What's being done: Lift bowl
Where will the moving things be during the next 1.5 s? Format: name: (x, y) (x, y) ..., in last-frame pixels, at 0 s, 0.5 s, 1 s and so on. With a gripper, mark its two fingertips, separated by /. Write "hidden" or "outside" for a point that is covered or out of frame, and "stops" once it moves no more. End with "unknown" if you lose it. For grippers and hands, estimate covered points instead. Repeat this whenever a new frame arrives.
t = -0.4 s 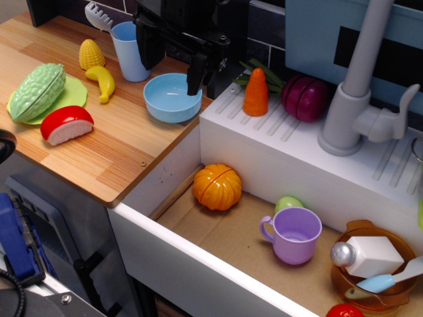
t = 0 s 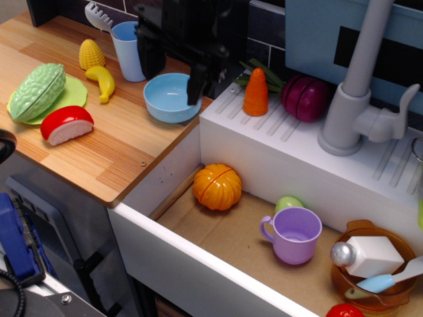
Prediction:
black gripper: (150, 78)/(192, 104) (171, 96)/(202, 122) (175, 103)/(196, 123) (178, 108)/(191, 123)

